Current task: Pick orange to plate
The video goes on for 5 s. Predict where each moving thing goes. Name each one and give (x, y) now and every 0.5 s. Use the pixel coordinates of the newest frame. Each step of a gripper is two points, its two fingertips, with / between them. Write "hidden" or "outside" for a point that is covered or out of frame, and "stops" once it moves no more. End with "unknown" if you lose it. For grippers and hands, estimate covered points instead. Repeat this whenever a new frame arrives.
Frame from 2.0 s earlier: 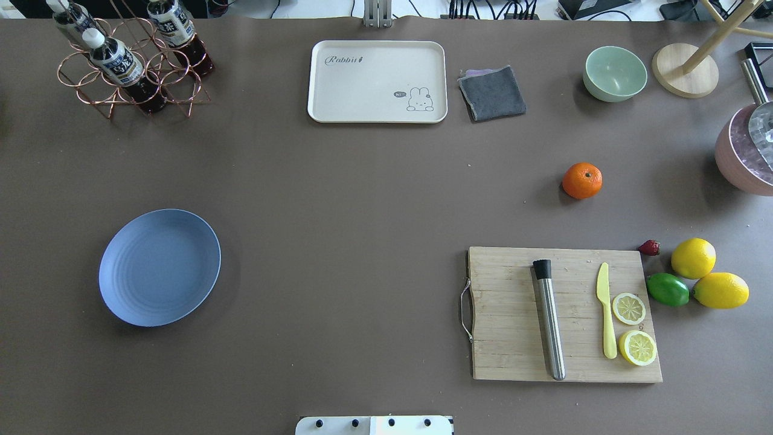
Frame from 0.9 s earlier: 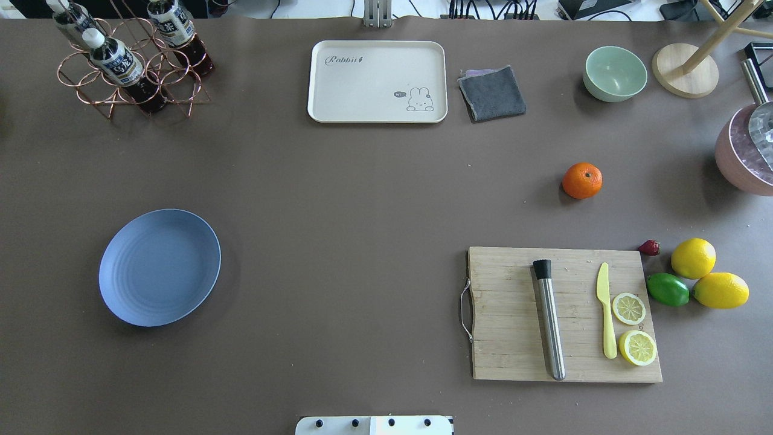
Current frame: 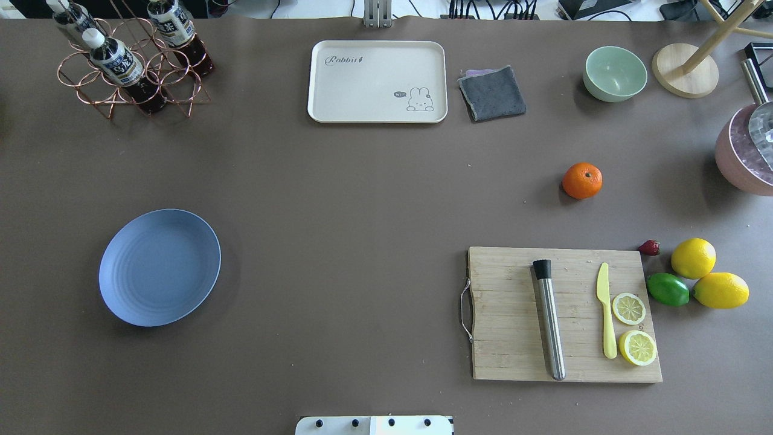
blue plate: (159, 267) (159, 267) (159, 267) (159, 267) (159, 267) (170, 262) (194, 251) (218, 240) (273, 225) (352, 207) (368, 204)
robot's left gripper: outside outside outside/(13, 218) (49, 242)/(84, 244) (85, 258)/(117, 259) (105, 264)/(119, 265) (118, 266)/(123, 266) (139, 252)/(141, 252) (249, 214)/(251, 214) (309, 207)/(311, 206) (312, 204)/(319, 202)
robot's right gripper: outside outside outside (772, 169)/outside (764, 171)/outside stops

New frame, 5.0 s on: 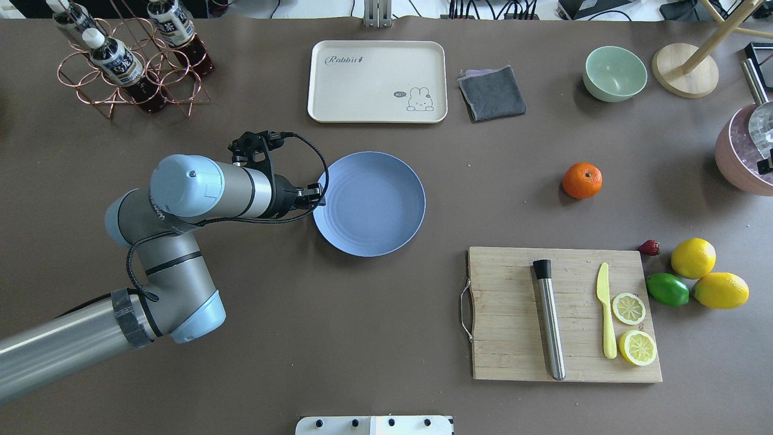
orange: (582, 180) (582, 180) (582, 180) (582, 180) (582, 180) (582, 180) (582, 180) (582, 180) (577, 177) (546, 170) (447, 174)
robot's left gripper: (312, 204)/(319, 202) (234, 177)/(271, 170) (57, 137)/(96, 141) outside outside outside stops
robot's right gripper: (762, 169)/outside (742, 157)/outside (707, 156)/(753, 153) (672, 152)/(718, 152) (612, 156)/(657, 157) (574, 159)/(618, 160) (564, 170)/(606, 170) (563, 179)/(604, 178) (560, 185)/(599, 183) (532, 171)/(566, 171) (432, 172)/(466, 181)

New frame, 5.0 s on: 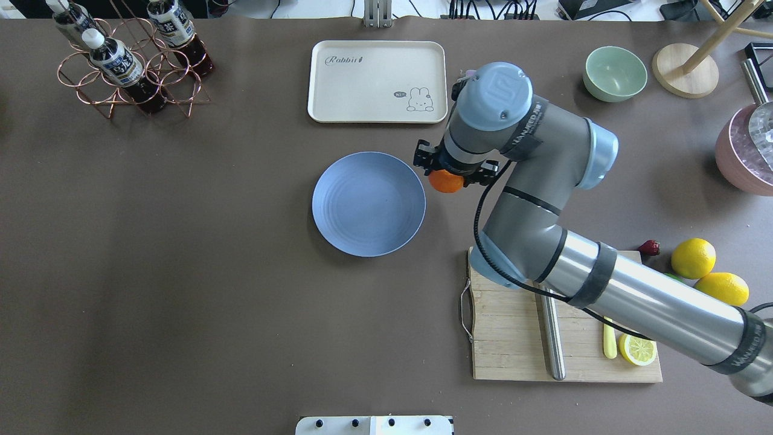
orange: (447, 174) (382, 194) (372, 210) stops
robot's right gripper: (432, 172)/(466, 181) (365, 192)/(398, 203) (356, 209)/(389, 219) (352, 199)/(395, 208) (394, 133)/(440, 142) (557, 82)/(608, 79) (725, 119)/outside outside outside outside outside

